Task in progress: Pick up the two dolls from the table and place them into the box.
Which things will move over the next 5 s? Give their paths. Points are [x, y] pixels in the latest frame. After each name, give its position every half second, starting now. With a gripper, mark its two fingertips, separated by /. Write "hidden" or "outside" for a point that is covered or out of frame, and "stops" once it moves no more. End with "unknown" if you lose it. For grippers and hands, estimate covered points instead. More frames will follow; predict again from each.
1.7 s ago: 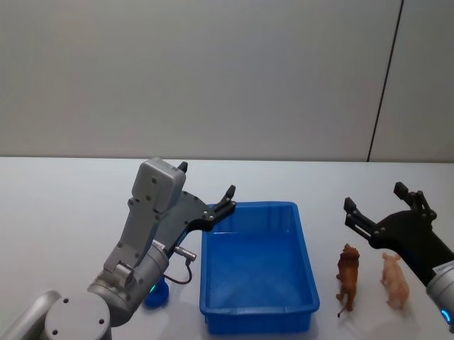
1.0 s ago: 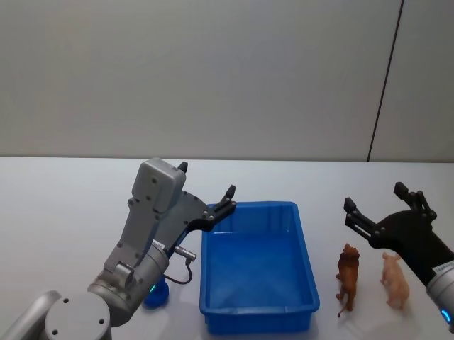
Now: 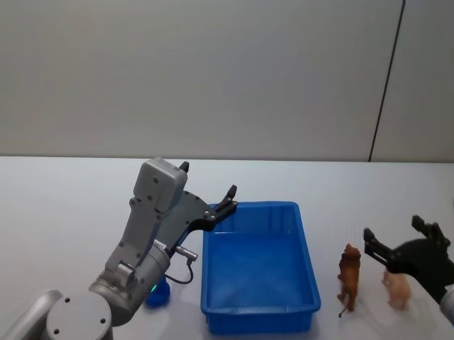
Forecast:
pink toy pig: [395, 281] [395, 281] [395, 281] [395, 281] [388, 259] [379, 232] [370, 205] [324, 194] [271, 231] [239, 292] [239, 292]
robot's right gripper: [366, 234]/[411, 221] [373, 261]/[417, 248] [372, 272]/[415, 261] [373, 280]/[414, 272] [378, 279]/[401, 275] [378, 256]/[394, 253] [361, 209]/[377, 204] [314, 184]/[330, 177] [260, 211]/[279, 200] [249, 226]/[284, 206] [288, 228]/[327, 212]

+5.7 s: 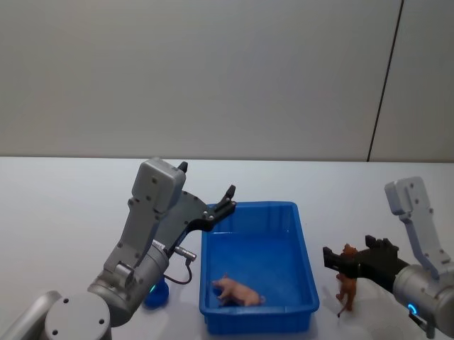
brown toy lion: [348, 276] [348, 276] [348, 274] [342, 265] [309, 263] [275, 262] [254, 261] [237, 261] [231, 261] stops
robot's left gripper: [183, 168]/[227, 190] [183, 168]/[227, 190] [183, 168]/[227, 190] [183, 168]/[227, 190] [183, 168]/[227, 190] [183, 168]/[227, 190] [183, 168]/[227, 190] [183, 168]/[227, 190] [175, 174]/[220, 196] [146, 204]/[191, 225] [134, 233]/[176, 252]
robot's right gripper: [325, 251]/[365, 240] [329, 265]/[368, 256] [335, 266]/[358, 261] [336, 248]/[353, 244] [314, 214]/[330, 209] [271, 215]/[290, 206] [259, 228]/[294, 211] [292, 224]/[329, 207] [309, 222]/[346, 205] [314, 222]/[351, 204] [316, 221]/[353, 204]

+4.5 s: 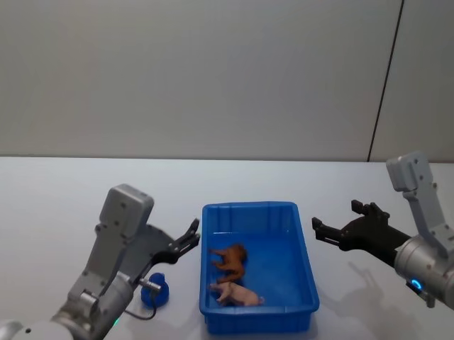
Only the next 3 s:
blue toy duck: [155, 291] [155, 291] [155, 291] [155, 291] [158, 291] [168, 269] [181, 242]
robot's left gripper: [146, 204]/[191, 225] [134, 233]/[176, 252] [138, 254]/[176, 274] [140, 269]/[175, 290] [148, 281]/[170, 296] [153, 279]/[168, 289] [169, 239]/[181, 248]

